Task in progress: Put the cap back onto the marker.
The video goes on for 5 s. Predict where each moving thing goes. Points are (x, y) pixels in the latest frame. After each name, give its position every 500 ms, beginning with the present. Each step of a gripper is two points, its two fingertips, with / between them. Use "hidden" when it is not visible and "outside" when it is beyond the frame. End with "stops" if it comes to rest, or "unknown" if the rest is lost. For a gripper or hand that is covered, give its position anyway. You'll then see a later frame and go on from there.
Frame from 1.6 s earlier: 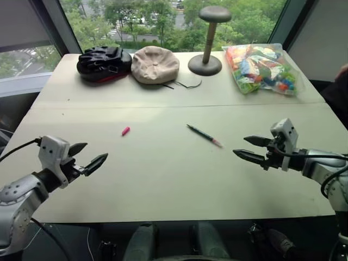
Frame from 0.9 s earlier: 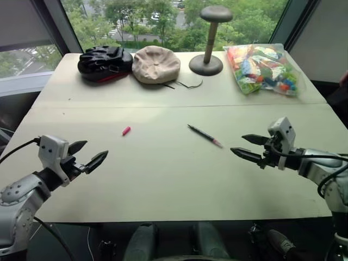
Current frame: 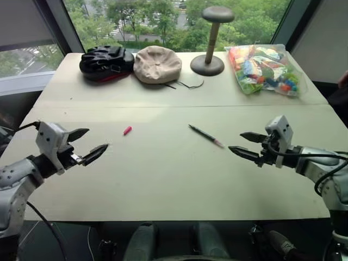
black marker with pink end: (205, 136) (205, 136) (205, 136) (205, 136) (199, 129) (193, 123) (187, 124) (187, 129) (189, 128) (197, 126) (205, 123)
pink marker cap: (126, 131) (126, 131) (126, 131) (126, 131) (126, 131) (126, 131) (126, 131) (126, 131) (126, 131) (133, 127) (141, 122)
left gripper: (90, 129)/(109, 145) (98, 132)/(114, 148) (107, 134)/(120, 151) (114, 135)/(125, 153) (105, 131)/(118, 146) (95, 127)/(112, 139) (100, 124)/(118, 134) (113, 122)/(128, 133) (117, 126)/(133, 135) (128, 123)/(138, 130) (138, 121)/(143, 125)
right gripper: (240, 134)/(228, 147) (227, 131)/(215, 143) (214, 127)/(203, 139) (203, 126)/(192, 138) (195, 121)/(187, 130) (187, 116)/(182, 122) (180, 119)/(178, 123) (180, 123)/(177, 128) (182, 123)/(179, 127) (189, 121)/(187, 125) (196, 119)/(195, 123)

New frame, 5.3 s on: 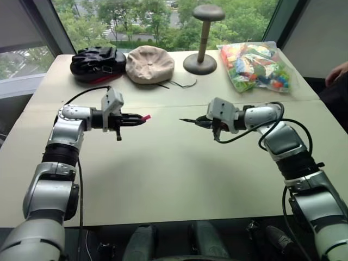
black marker with pink end: (206, 123) (196, 124) (191, 124) (191, 124) (191, 124) (191, 125) (190, 126) (189, 126) (189, 126) (189, 127) (188, 130)
pink marker cap: (146, 118) (158, 120) (160, 122) (161, 121) (161, 123) (160, 122) (159, 120) (157, 121) (158, 122) (160, 124) (163, 128)
left gripper: (144, 117)/(146, 121) (155, 119)/(158, 124) (158, 121)/(160, 125) (158, 120)/(161, 125) (159, 121)/(162, 126) (158, 121)/(160, 125) (157, 119)/(159, 124) (154, 120)/(157, 125) (156, 121)/(158, 126) (157, 122)/(160, 127) (161, 126)/(162, 131)
right gripper: (196, 120)/(195, 123) (187, 121)/(186, 124) (183, 120)/(182, 125) (182, 121)/(181, 125) (182, 120)/(181, 125) (182, 121)/(181, 126) (182, 122)/(181, 127) (181, 122)/(179, 127) (180, 122)/(179, 127) (180, 123)/(179, 128) (179, 126)/(178, 130)

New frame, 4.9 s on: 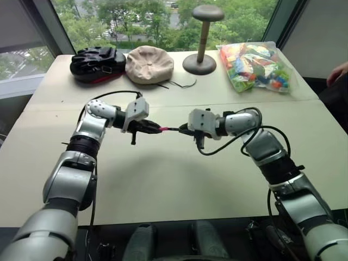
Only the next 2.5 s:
black marker with pink end: (189, 130) (187, 127) (186, 128) (191, 121) (218, 114) (234, 119)
pink marker cap: (163, 129) (163, 125) (163, 126) (167, 119) (201, 106) (221, 107)
left gripper: (161, 127)/(162, 132) (162, 123)/(163, 127) (161, 124)/(162, 128) (167, 106)/(166, 121) (150, 94)/(158, 110) (136, 99)/(150, 108)
right gripper: (179, 127)/(178, 131) (178, 123)/(177, 128) (176, 124)/(175, 129) (181, 118)/(180, 122) (213, 110)/(211, 113) (230, 114)/(227, 117)

